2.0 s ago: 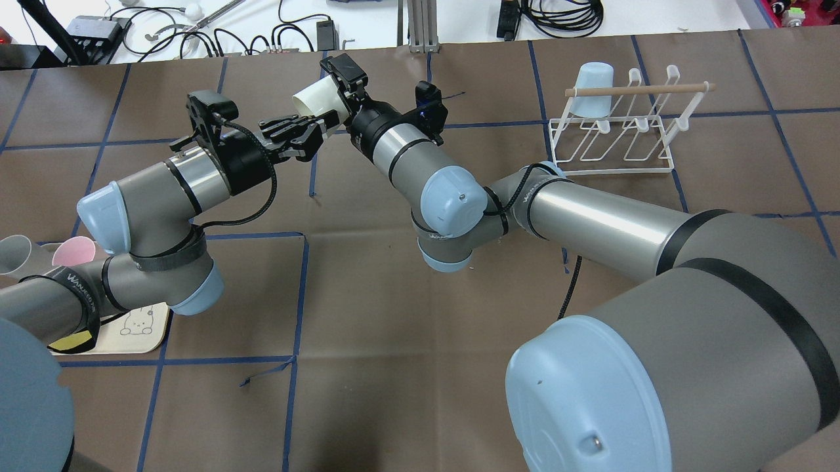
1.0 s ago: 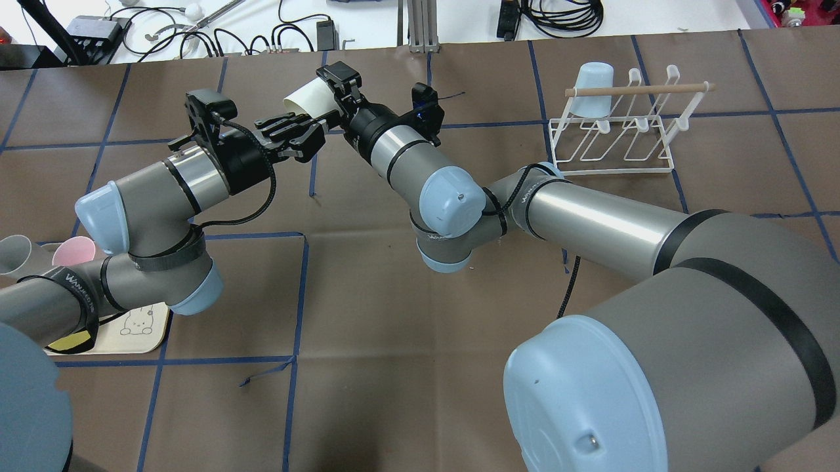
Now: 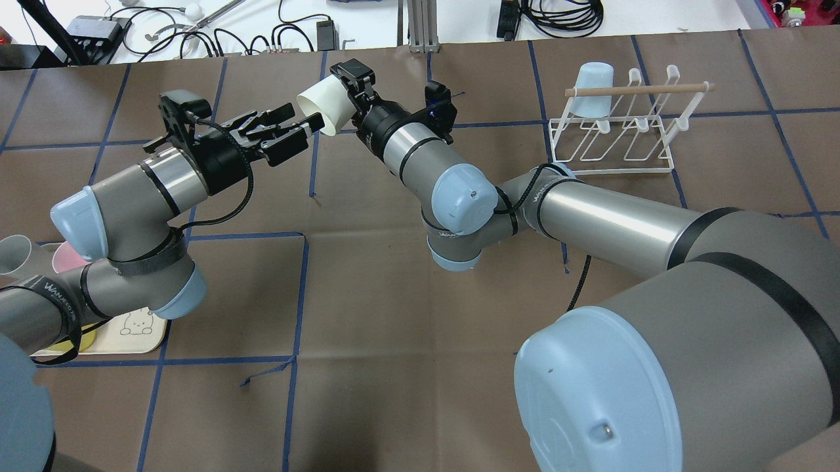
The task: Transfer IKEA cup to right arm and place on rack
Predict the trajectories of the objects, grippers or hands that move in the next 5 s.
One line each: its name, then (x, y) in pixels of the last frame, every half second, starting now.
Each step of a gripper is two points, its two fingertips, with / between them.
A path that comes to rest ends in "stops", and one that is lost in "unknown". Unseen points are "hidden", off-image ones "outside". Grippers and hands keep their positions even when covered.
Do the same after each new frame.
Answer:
white cup: (325, 105) (362, 92) (419, 76) (497, 57) (581, 30) (629, 20) hidden (712, 14) (707, 28) (701, 24) (692, 26)
robot's left gripper: (295, 108)/(322, 117) (243, 119)/(272, 122) (219, 127)/(253, 116) (224, 121)/(268, 103) (193, 147)/(251, 131) (182, 155)/(247, 145) (179, 146)/(244, 138) (189, 140)/(252, 131) (188, 143)/(252, 134) (193, 150)/(255, 142) (188, 151)/(251, 144)
robot's right gripper: (337, 69)/(345, 102) (368, 56)/(374, 89) (420, 39)/(437, 65) (485, 27)/(514, 39) outside outside outside outside (684, 14)/(724, 14) (679, 10)/(718, 11) (674, 11)/(713, 11)

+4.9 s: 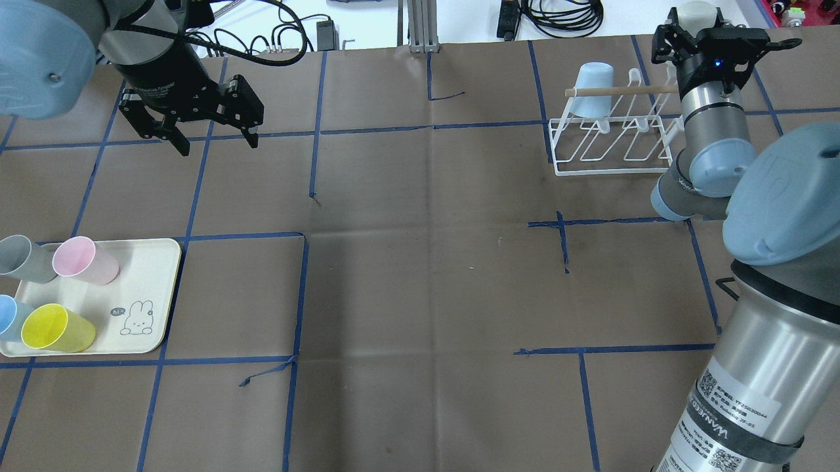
white cup: (694, 24) (683, 35) (677, 41) (662, 70) (656, 86) (658, 85) (658, 85) (658, 85) (658, 85) (658, 85) hidden
robot's right gripper: (675, 10)/(714, 10) (665, 21)/(703, 21) (656, 29)/(693, 28) (654, 28)/(700, 28) (656, 19)/(710, 19) outside outside (670, 17)/(730, 24) (632, 117)/(693, 129) (588, 185)/(653, 191) (557, 209)/(625, 204)

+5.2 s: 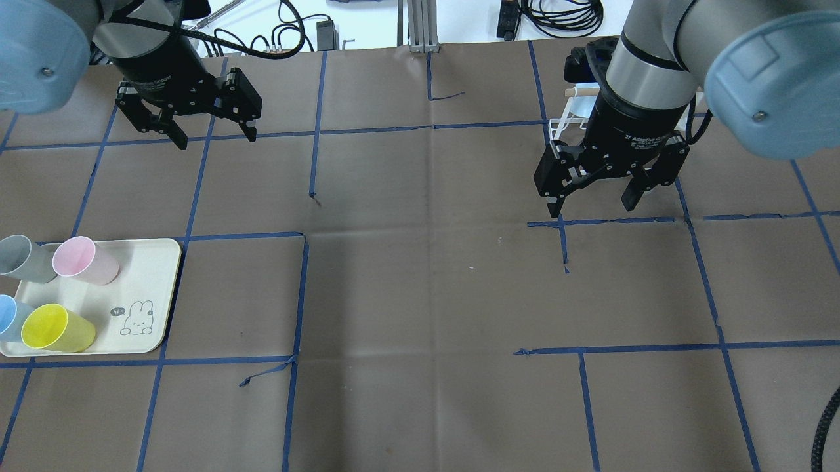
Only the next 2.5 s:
robot's right gripper: (554, 213)/(622, 207) (549, 202)/(617, 198) (549, 186)/(617, 184) stops

